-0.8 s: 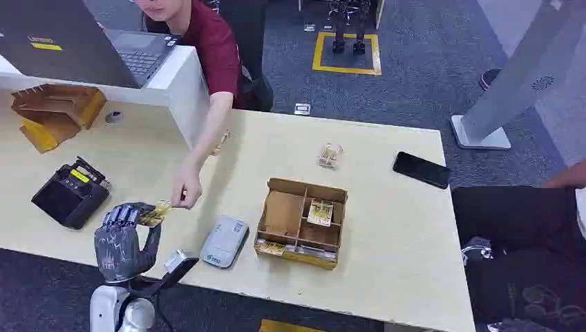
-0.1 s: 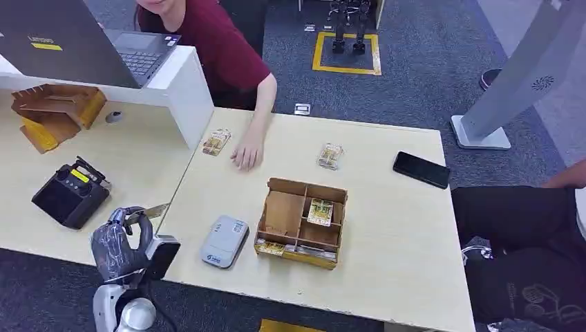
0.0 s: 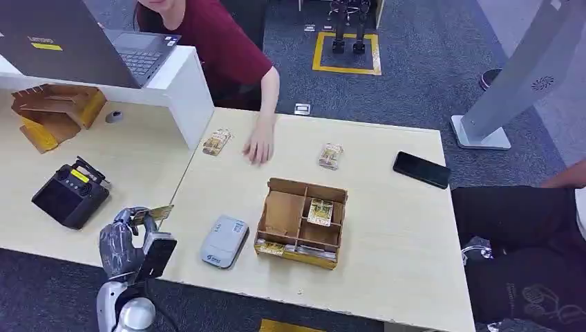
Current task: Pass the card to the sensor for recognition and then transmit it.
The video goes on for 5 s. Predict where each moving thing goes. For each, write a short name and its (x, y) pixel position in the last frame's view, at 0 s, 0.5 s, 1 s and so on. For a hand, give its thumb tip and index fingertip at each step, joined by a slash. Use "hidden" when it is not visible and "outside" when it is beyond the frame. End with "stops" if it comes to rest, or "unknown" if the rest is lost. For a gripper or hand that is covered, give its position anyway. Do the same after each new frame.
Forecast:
yellow printed card: (157, 214) (181, 228) (200, 242) (210, 244) (212, 242) (212, 241) (201, 214) (170, 157) (155, 123) (161, 125) (168, 85)
robot hand: (148, 217)/(146, 210) (171, 230)/(167, 221) (189, 242)/(188, 232) (201, 246)/(201, 234) (206, 244)/(208, 232) (209, 243)/(212, 233) (195, 215)/(193, 205) (161, 160)/(155, 151) (146, 127)/(136, 118) (155, 129)/(142, 118) (189, 159)/(165, 124)
human hand on the left: (244, 152)/(251, 162) (280, 139)/(289, 147) (277, 136)/(293, 144) (228, 134)/(241, 145) (204, 132)/(210, 141) (205, 129)/(211, 136) (208, 127)/(214, 134) (204, 112)/(203, 122) (182, 115)/(171, 109) (180, 120)/(175, 123) (184, 84)/(178, 82)
human hand on the right: outside outside outside (573, 241)/(568, 248) (574, 246)/(557, 256) (573, 248)/(560, 258) outside (564, 203)/(541, 214) (558, 203)/(536, 214) (569, 207)/(544, 219) outside

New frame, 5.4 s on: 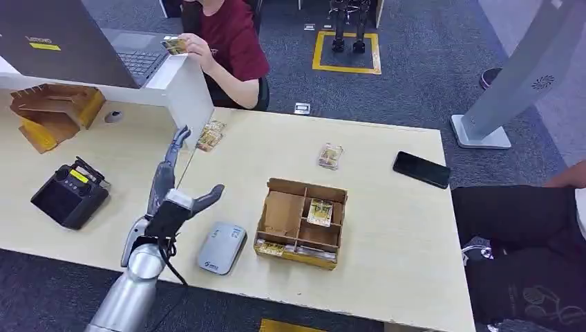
yellow printed card: (270, 248) (270, 248) (270, 248) (270, 248) (270, 248) (270, 248) (270, 248) (270, 247) (265, 236) (243, 184) (220, 140)
robot hand: (221, 187)/(187, 128) (238, 220)/(222, 167) (256, 253)/(257, 206) (270, 278)/(284, 236) (269, 271)/(278, 228) (268, 265)/(273, 220) (271, 262)/(275, 220) (272, 255)/(276, 227) (263, 241)/(266, 229) (240, 189)/(243, 178) (217, 145)/(219, 135)
human hand on the left: (186, 49)/(179, 37) (182, 43)/(175, 32) (177, 38)/(171, 28) (174, 34)/(168, 25) (173, 33)/(168, 25) (171, 33)/(168, 25) (171, 34)/(167, 24) (170, 36)/(166, 27) (173, 38)/(170, 27) (177, 42)/(174, 30) (182, 58)/(179, 46)
human hand on the right: outside outside outside (565, 211)/(565, 227) (564, 209)/(564, 225) (562, 207)/(562, 223) (552, 206)/(554, 222) (547, 211)/(548, 224) (560, 205)/(559, 217) (555, 203)/(549, 215) (549, 203)/(539, 215)

